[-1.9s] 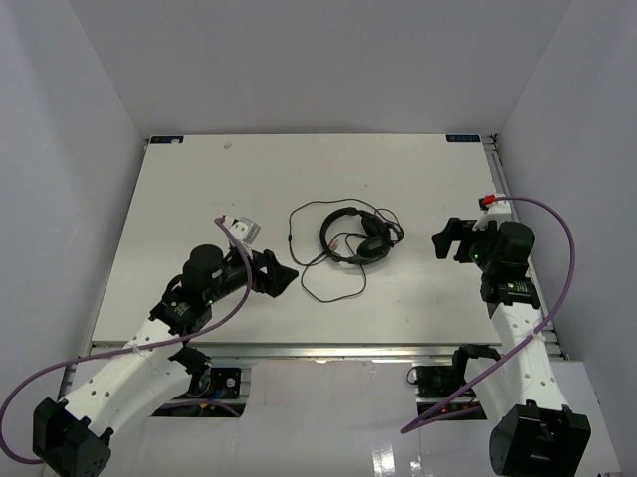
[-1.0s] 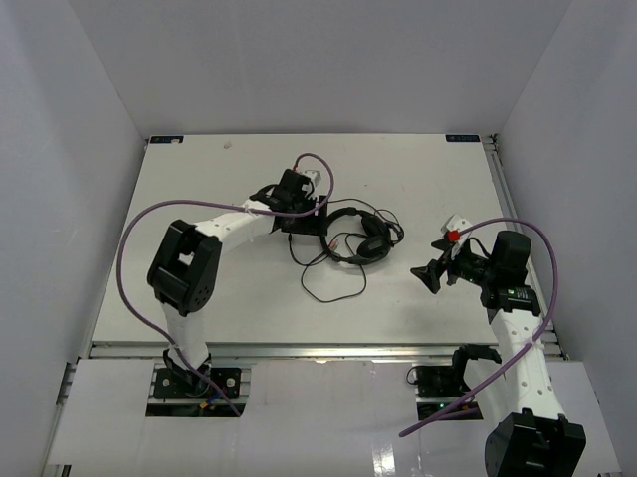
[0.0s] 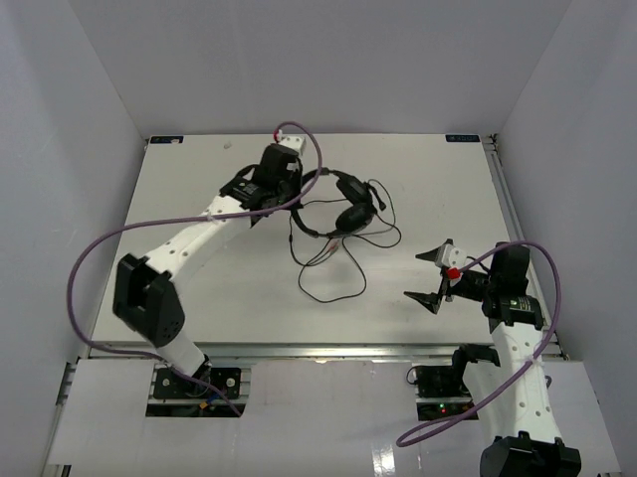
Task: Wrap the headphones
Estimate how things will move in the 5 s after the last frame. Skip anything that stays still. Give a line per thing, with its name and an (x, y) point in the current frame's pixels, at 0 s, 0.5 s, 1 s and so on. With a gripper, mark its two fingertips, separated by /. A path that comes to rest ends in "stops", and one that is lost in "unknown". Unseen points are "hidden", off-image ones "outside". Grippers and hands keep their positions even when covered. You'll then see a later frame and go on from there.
black headphones: (337, 203) (331, 194) (333, 178) (336, 163) (335, 153) (334, 147) (333, 143) (322, 129) (299, 111) (293, 149) (316, 219)
thin black headphone cable: (336, 245) (331, 250) (333, 250) (333, 250) (333, 249) (331, 248) (329, 247) (327, 238) (321, 225) (321, 229) (335, 231)
robot's left gripper: (299, 199)/(300, 199) (285, 191)/(286, 191) (297, 179)/(297, 179) (301, 168)/(302, 167) (301, 154)/(301, 153) (301, 152)/(301, 152) (300, 151)/(301, 151) (287, 128)/(288, 128) (234, 109)/(235, 108) (243, 164)/(243, 164) (271, 211)/(272, 211)
robot's right gripper: (404, 290)/(415, 256) (399, 232)/(411, 200) (344, 225)/(355, 196) (321, 223)/(328, 193) (317, 242)/(327, 210) (330, 259)/(333, 226) (318, 277)/(313, 245) (304, 280)/(303, 279) (317, 266)/(317, 265) (335, 236)/(335, 235) (371, 196)/(371, 195)

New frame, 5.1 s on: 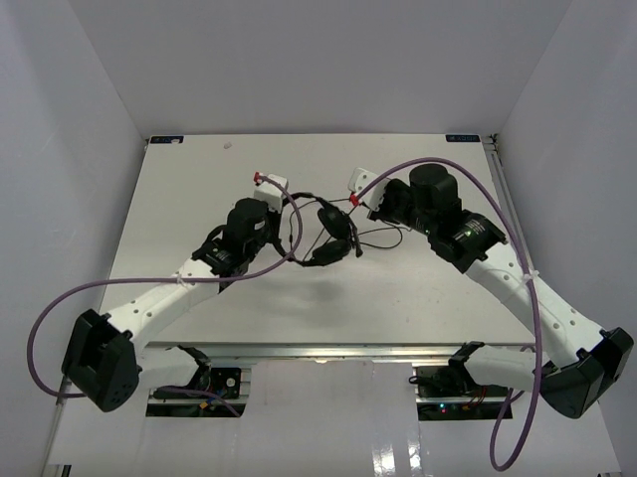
black headphones: (320, 232) (342, 270) (353, 235) (352, 138) (294, 67) (247, 103) (251, 110) (254, 132) (277, 212) (317, 256) (333, 256)
thin black headphone cable: (338, 231) (347, 236) (333, 232) (335, 206) (310, 176) (288, 190) (290, 191) (296, 204) (310, 232) (326, 246) (329, 244)
robot's left gripper: (279, 216)/(280, 216) (310, 243)/(311, 243) (316, 217)/(317, 217) (310, 116)/(311, 116) (235, 81)/(236, 80) (197, 127)/(198, 127) (203, 124)/(204, 123) (202, 141)/(203, 141) (246, 225)/(247, 225) (291, 243)/(292, 243) (296, 234)/(297, 234)
robot's right gripper: (372, 192)/(372, 191) (358, 199)/(358, 198) (346, 226)/(346, 225) (327, 238)/(327, 237) (330, 267)/(330, 266) (339, 259)/(339, 259) (341, 262)/(342, 261) (344, 252)/(344, 251) (347, 207)/(347, 206) (355, 200)/(356, 199) (357, 205)/(357, 204)

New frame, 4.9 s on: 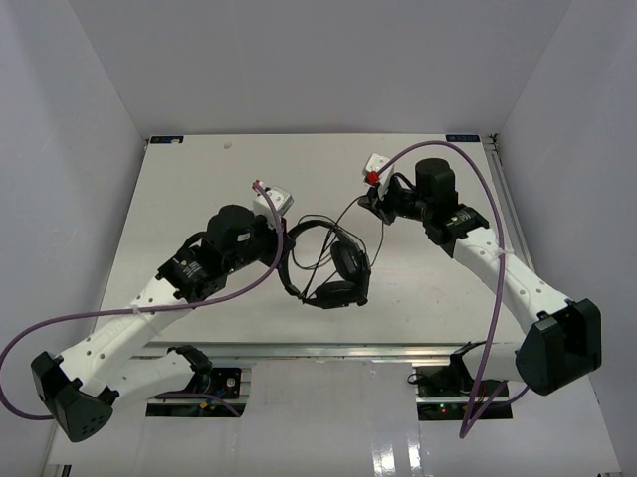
black headphones: (329, 267) (349, 210) (362, 123) (320, 111) (309, 211) (319, 254) (339, 219) (336, 139) (320, 137) (318, 160) (330, 158)
thin black headphone cable: (329, 249) (326, 223) (339, 179) (325, 185) (319, 244) (327, 253) (332, 234) (335, 189) (332, 193) (335, 212) (341, 216)
robot's left gripper: (294, 241)/(295, 242) (311, 183)/(312, 183) (311, 123)/(312, 123) (244, 96)/(245, 95) (249, 187)/(249, 187) (288, 234)/(289, 234) (295, 205)/(296, 205) (280, 98)/(281, 98) (266, 134)/(267, 134) (277, 189)/(277, 189) (288, 164)/(289, 164)
robot's right gripper: (359, 202)/(359, 201) (340, 234)/(341, 234) (333, 252)/(333, 251) (337, 269)/(337, 268) (346, 221)/(346, 220) (356, 191)/(356, 190) (353, 207)/(353, 206) (345, 236)/(345, 235) (343, 243)/(343, 242) (345, 237)/(345, 236) (340, 252)/(340, 251)

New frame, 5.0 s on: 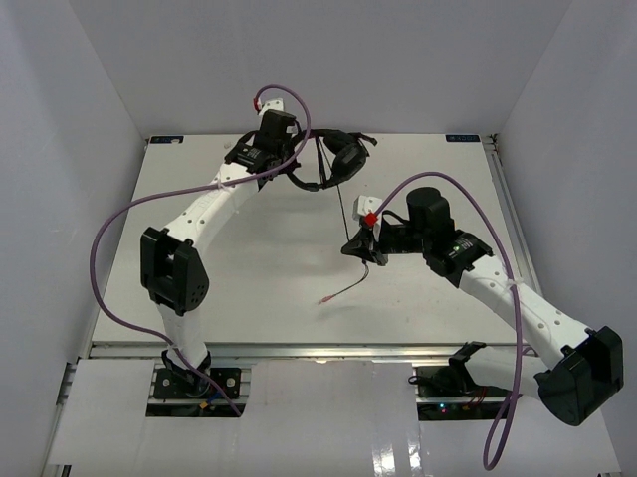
black headphones: (329, 157) (338, 166) (339, 165) (343, 203) (339, 236) (338, 250) (345, 260) (357, 227) (338, 209) (329, 217) (331, 225)
thin black headphone cable: (340, 216) (348, 224) (347, 224) (350, 236) (346, 245) (344, 248) (346, 253) (351, 235) (340, 227) (336, 239) (335, 244)
robot's left gripper: (286, 163)/(287, 162) (300, 181)/(300, 181) (305, 177)/(306, 177) (302, 199)/(303, 199) (299, 228)/(300, 228) (307, 223)/(308, 224) (319, 226)/(319, 227) (335, 199)/(336, 199) (306, 211)/(307, 211) (293, 246)/(294, 246) (295, 243)/(298, 241)
robot's right gripper: (340, 251)/(340, 250) (335, 257)/(335, 256) (336, 266)/(336, 265) (341, 236)/(341, 235) (357, 230)/(358, 229) (362, 218)/(363, 216) (355, 226)/(356, 221) (347, 248)/(347, 246) (342, 257)/(342, 257) (340, 264)/(341, 264) (345, 267)/(350, 265)

